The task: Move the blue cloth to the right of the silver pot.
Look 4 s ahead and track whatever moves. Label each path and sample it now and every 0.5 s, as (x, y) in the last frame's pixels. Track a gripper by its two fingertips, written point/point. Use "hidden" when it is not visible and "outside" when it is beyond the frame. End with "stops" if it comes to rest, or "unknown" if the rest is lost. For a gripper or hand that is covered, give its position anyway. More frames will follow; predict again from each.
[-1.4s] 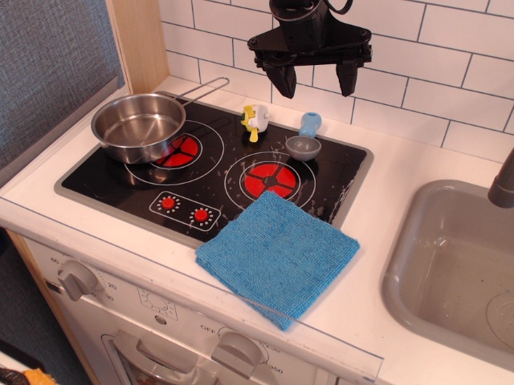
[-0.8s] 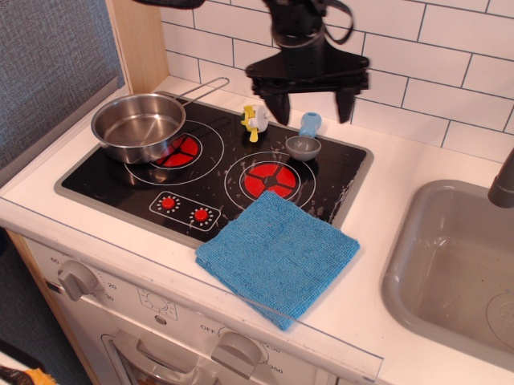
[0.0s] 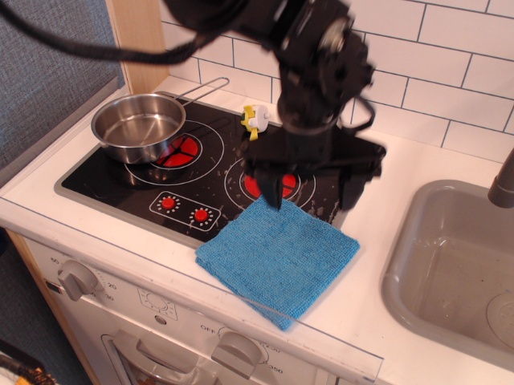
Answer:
blue cloth: (277, 257) (277, 257) (277, 257) (279, 245) (263, 235) (237, 217) (231, 199) (217, 181) (198, 175)
black robot gripper: (275, 209)/(346, 210) (262, 236)/(330, 240) (249, 262)/(312, 265) (248, 249)/(310, 253) (216, 236)/(276, 238) (190, 220)/(248, 219) (186, 202)/(243, 201) (173, 185)/(229, 182) (153, 178)/(209, 176)

